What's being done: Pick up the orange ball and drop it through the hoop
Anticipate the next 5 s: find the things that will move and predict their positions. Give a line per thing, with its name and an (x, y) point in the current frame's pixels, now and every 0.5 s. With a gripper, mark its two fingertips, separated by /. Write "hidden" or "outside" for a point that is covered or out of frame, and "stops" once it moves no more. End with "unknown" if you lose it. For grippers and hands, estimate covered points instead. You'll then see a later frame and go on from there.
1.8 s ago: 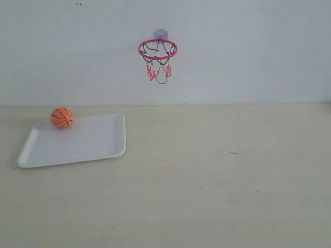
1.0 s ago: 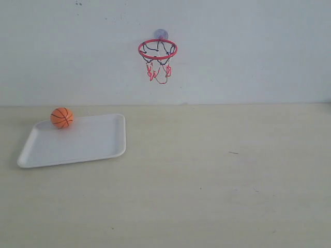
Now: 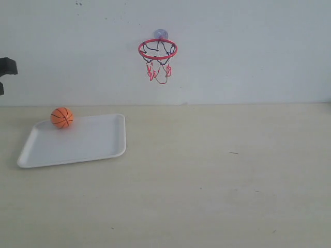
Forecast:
small orange basketball: (62, 118) (62, 118) (62, 118) (62, 118) (62, 118) (83, 76) (109, 37) (146, 15) (148, 21) (150, 26) (160, 77)
robot's left gripper: outside (41, 83)/(47, 83) (44, 97)/(79, 97) (43, 114)/(77, 117) (49, 119)/(75, 121) (53, 106)/(74, 105) (102, 34)/(115, 24) (140, 24)/(154, 13) (146, 31)/(161, 22) (144, 32)/(159, 23) (141, 33)/(159, 22)

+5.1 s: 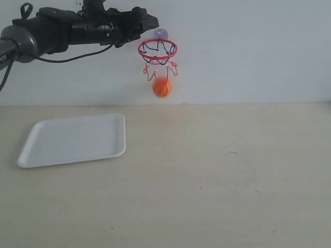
small orange basketball: (162, 87) (195, 120) (231, 153) hidden hidden hidden hidden hidden hidden hidden hidden
robot's left gripper: (141, 33)/(159, 22) (143, 35)/(155, 28) (137, 49)/(138, 49) (120, 67)/(122, 67) (91, 141)/(93, 141) (47, 191)/(48, 191) (2, 185)/(2, 188) (1, 185)/(1, 188) outside outside outside

